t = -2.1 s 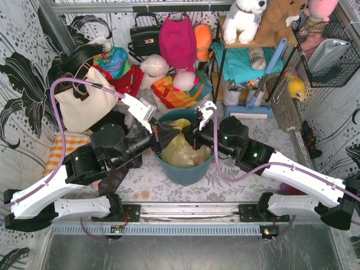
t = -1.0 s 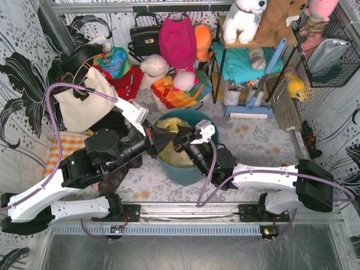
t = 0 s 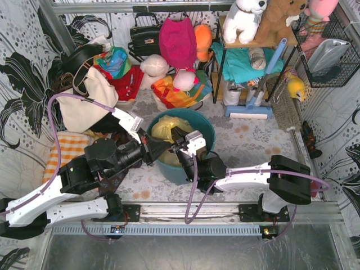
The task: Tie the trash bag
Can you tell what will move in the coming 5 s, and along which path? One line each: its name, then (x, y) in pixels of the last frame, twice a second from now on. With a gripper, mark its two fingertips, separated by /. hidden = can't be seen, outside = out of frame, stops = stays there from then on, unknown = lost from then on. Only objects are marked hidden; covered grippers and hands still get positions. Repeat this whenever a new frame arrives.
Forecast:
robot's left gripper: (171, 143)/(171, 143) (172, 151)/(172, 151) (170, 155)/(175, 161) (141, 135)/(149, 142) (155, 131)/(170, 143) (152, 124)/(167, 137) (153, 120)/(162, 130) (164, 134)/(167, 141) (166, 148)/(166, 148) (167, 152)/(168, 153) (163, 145)/(166, 155)
robot's right gripper: (166, 120)/(166, 120) (167, 121)/(167, 121) (167, 121)/(167, 121) (168, 121)/(168, 121) (170, 121)/(170, 121) (170, 122)/(170, 122) (171, 121)/(171, 121) (171, 121)/(171, 121) (168, 123)/(168, 123) (160, 127)/(160, 127) (158, 130)/(158, 130)

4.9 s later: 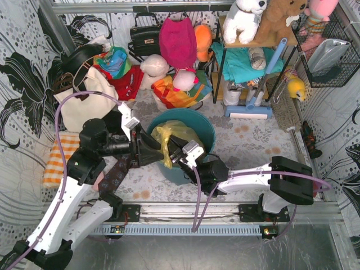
robot's left gripper: (165, 147)/(167, 157) (151, 123)/(157, 131) (150, 123)/(158, 122) (152, 131)/(158, 130) (152, 134)/(157, 133) (160, 140)/(163, 139) (159, 144)/(164, 143) (139, 129)/(148, 129) (151, 129)/(156, 126) stops

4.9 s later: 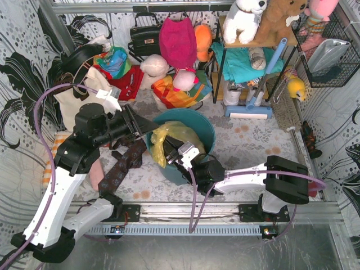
robot's left gripper: (154, 128)/(158, 125) (155, 128)/(156, 127) (156, 127)/(156, 127) (155, 127)/(155, 127) (155, 127)/(155, 127) (155, 127)/(155, 127) (156, 126)/(156, 126) (156, 126)/(156, 126) (156, 125)/(156, 125) (154, 122)/(154, 122) (148, 116)/(148, 116)
robot's right gripper: (155, 130)/(155, 130) (154, 130)/(154, 130) (152, 131)/(156, 128) (155, 131)/(159, 129) (159, 135)/(163, 131) (166, 141)/(170, 136) (170, 146)/(177, 140) (164, 158)/(173, 153) (158, 156)/(165, 152) (166, 155)/(166, 155) (180, 147)/(180, 147)

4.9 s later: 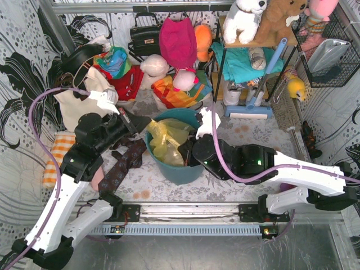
robot's left gripper: (150, 118)/(150, 118) (143, 110)/(143, 110) (144, 106)/(150, 106) (158, 124)/(164, 123) (159, 126)/(164, 125) (154, 130)/(161, 129) (158, 130)/(163, 130) (161, 131)/(161, 131) (156, 124)/(156, 124) (148, 120)/(148, 120) (145, 122)/(145, 122)
robot's right gripper: (179, 148)/(179, 148) (195, 147)/(195, 147) (199, 145)/(199, 145) (197, 145)/(197, 145) (195, 144)/(195, 144) (194, 144)/(194, 144) (193, 143)/(193, 143) (193, 143)/(193, 143) (201, 140)/(201, 140) (207, 133)/(207, 133) (210, 132)/(210, 132)

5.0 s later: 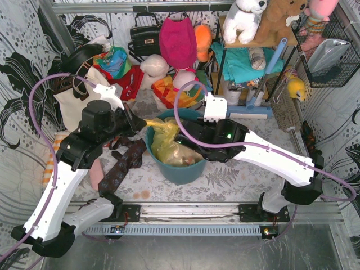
robot's left gripper: (144, 122)/(144, 122) (138, 118)/(138, 118) (144, 118)/(144, 118) (146, 117)/(146, 117) (147, 116)/(147, 116) (146, 114)/(146, 114) (142, 110)/(142, 110) (140, 116)/(140, 116) (138, 128)/(138, 128) (135, 134)/(135, 134) (132, 134)/(132, 134)
robot's right gripper: (211, 132)/(211, 132) (218, 131)/(218, 131) (206, 136)/(211, 135) (171, 157)/(183, 149) (180, 153)/(180, 153) (185, 151)/(185, 151) (187, 150)/(187, 150) (199, 140)/(199, 140) (208, 128)/(208, 128) (219, 127)/(219, 127) (225, 129)/(225, 129)

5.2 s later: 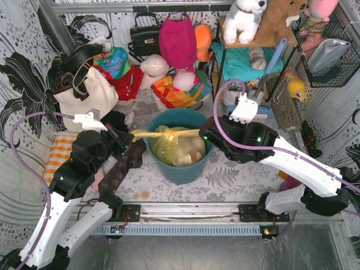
robot's left gripper: (132, 135)/(132, 135) (132, 135)/(132, 135) (127, 132)/(133, 129) (119, 115)/(136, 109) (107, 113)/(128, 105) (97, 144)/(114, 134) (108, 138)/(126, 131) (115, 129)/(133, 125) stops
robot's right gripper: (226, 129)/(226, 129) (229, 131)/(229, 131) (229, 125)/(233, 126) (222, 110)/(241, 111) (249, 108)/(271, 110) (260, 135)/(280, 140) (256, 133)/(275, 137) (249, 133)/(268, 134) (248, 131)/(267, 132) stops

